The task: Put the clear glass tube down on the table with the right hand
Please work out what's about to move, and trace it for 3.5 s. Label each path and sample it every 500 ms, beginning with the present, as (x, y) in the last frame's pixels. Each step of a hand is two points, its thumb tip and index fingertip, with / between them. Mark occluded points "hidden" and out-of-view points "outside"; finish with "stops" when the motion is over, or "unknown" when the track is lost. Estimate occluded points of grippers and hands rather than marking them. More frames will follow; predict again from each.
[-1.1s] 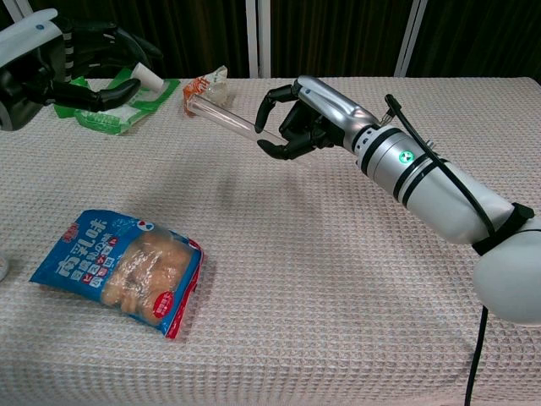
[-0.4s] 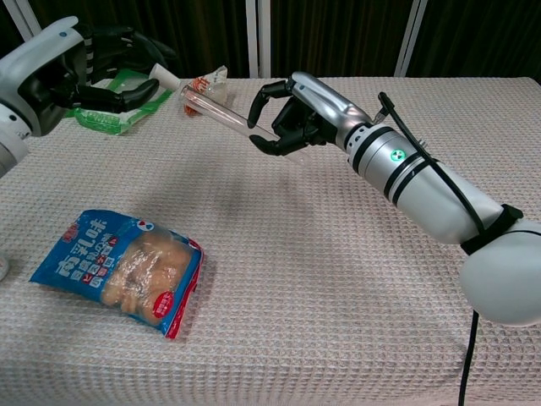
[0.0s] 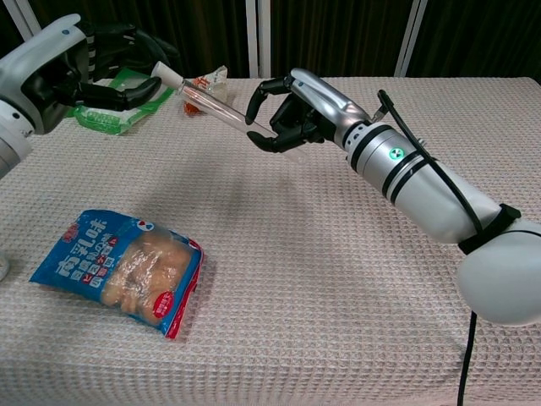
clear glass tube: (243, 124) (241, 123) (238, 125) (240, 126) (254, 129) (262, 162) (264, 177) (264, 177)
white stopper: (167, 76) (170, 81) (171, 87) (176, 93) (186, 107) (194, 160) (198, 183) (198, 183)
left robot hand: (159, 80)/(168, 63) (161, 85)/(170, 69) (162, 91)/(173, 75) (165, 95)/(176, 76) (142, 83)/(156, 56) (91, 91)/(99, 58) outside outside
right robot hand: (249, 134)/(249, 122) (246, 132)/(246, 120) (241, 133)/(241, 120) (244, 135)/(243, 122) (257, 139)/(256, 127) (262, 167)/(260, 152) outside outside

